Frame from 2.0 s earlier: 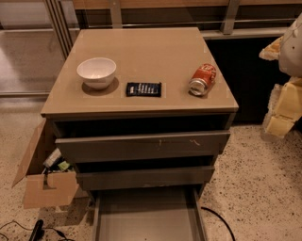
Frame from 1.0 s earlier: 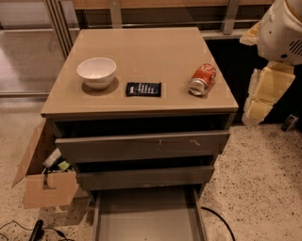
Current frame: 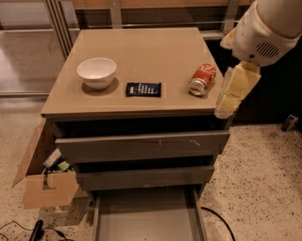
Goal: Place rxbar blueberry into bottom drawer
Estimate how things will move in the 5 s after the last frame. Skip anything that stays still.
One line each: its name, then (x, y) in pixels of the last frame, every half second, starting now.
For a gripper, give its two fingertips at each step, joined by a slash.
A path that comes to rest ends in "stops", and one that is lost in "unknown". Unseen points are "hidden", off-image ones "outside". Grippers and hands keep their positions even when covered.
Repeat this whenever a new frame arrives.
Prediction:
robot gripper with yellow fingers: (222, 115)/(222, 45) (209, 124)/(212, 61) (200, 125)/(200, 69) (186, 108)/(190, 54) (171, 91)/(180, 39) (166, 88)/(174, 40) (160, 84)/(168, 42) (157, 85)/(164, 45) (154, 90)/(161, 51) (154, 98)/(160, 60) (151, 102)/(155, 64)

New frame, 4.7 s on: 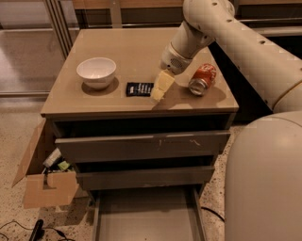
dark blue rxbar blueberry snack bar: (144, 89) (144, 89) (144, 89) (144, 89) (144, 89) (144, 89) (144, 89) (144, 89) (145, 87) (146, 86) (149, 83)
robot gripper with yellow fingers: (154, 101)/(159, 64) (149, 102)/(153, 65) (143, 102)/(147, 66) (141, 104)/(146, 69) (147, 108)/(152, 74) (147, 105)/(152, 75) (146, 102)/(152, 76) (146, 99)/(152, 78) (148, 92)/(151, 81) (149, 91)/(152, 80) (152, 89)/(156, 78)

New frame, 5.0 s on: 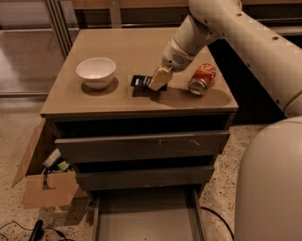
dark blue rxbar blueberry snack bar: (149, 83) (153, 91) (156, 104) (161, 122) (171, 144) (175, 171) (173, 177) (171, 184) (171, 189) (171, 193) (168, 200)
robot gripper with yellow fingers: (152, 89)/(156, 78) (157, 97)/(160, 83) (160, 111)/(164, 95) (165, 130)/(168, 112) (174, 153)/(176, 134) (179, 181)/(181, 161) (175, 187)/(178, 168) (172, 194)/(175, 176) (171, 197)/(175, 180) (171, 201)/(175, 185) (167, 209)/(172, 193)

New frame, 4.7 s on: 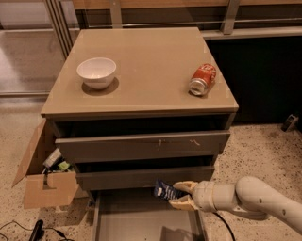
dark blue rxbar blueberry snack bar: (171, 194) (166, 204) (161, 213) (157, 219) (156, 217) (156, 214) (156, 210) (157, 211) (155, 212) stops
robot gripper with yellow fingers: (170, 202)/(175, 186) (165, 212)/(170, 196) (159, 222)/(166, 207) (156, 227)/(163, 213) (155, 225)/(162, 211) (155, 222)/(161, 209) (155, 217)/(160, 205) (155, 218)/(161, 206) stops

